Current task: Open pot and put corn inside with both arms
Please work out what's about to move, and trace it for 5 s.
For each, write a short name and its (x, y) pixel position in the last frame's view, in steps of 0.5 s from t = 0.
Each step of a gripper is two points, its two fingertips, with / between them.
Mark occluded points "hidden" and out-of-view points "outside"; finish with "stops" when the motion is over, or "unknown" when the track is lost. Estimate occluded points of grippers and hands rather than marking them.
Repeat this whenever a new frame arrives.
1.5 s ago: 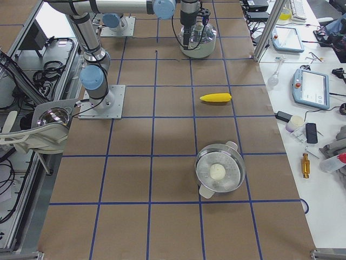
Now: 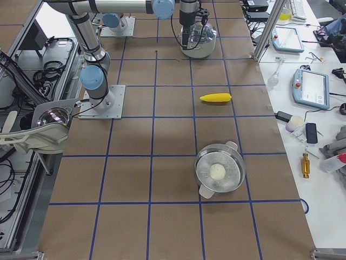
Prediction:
yellow corn cob: (216, 97) (216, 97) (216, 97) (216, 97) (216, 97) (216, 97) (216, 97) (216, 97) (217, 97) (214, 78) (211, 53)
right gripper: (184, 49)/(185, 44) (185, 49)/(186, 45) (187, 50)/(187, 46) (195, 59)/(195, 54) (205, 74)/(205, 69) (212, 87)/(212, 82) (217, 98)/(217, 93) (218, 100)/(217, 95) (218, 101)/(217, 96) (215, 82)/(215, 77) (212, 57)/(211, 53)
left gripper: outside outside outside outside (202, 15)/(201, 11) (202, 19)/(202, 16) (203, 27)/(203, 23) (203, 28)/(202, 24) (202, 27)/(201, 23) outside outside

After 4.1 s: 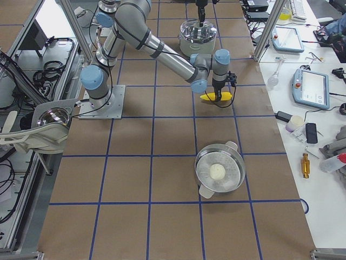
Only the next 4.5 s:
yellow corn cob: (217, 96) (213, 72) (210, 47) (206, 24) (202, 32) (198, 39) stops
right gripper: (218, 101)/(217, 96) (214, 76)/(214, 71) (211, 51)/(210, 47) (207, 28)/(207, 24) (204, 33)/(204, 28) (201, 37)/(201, 32) (207, 36)/(206, 32) (208, 40)/(208, 36) (201, 45)/(201, 41) (192, 49)/(192, 45)

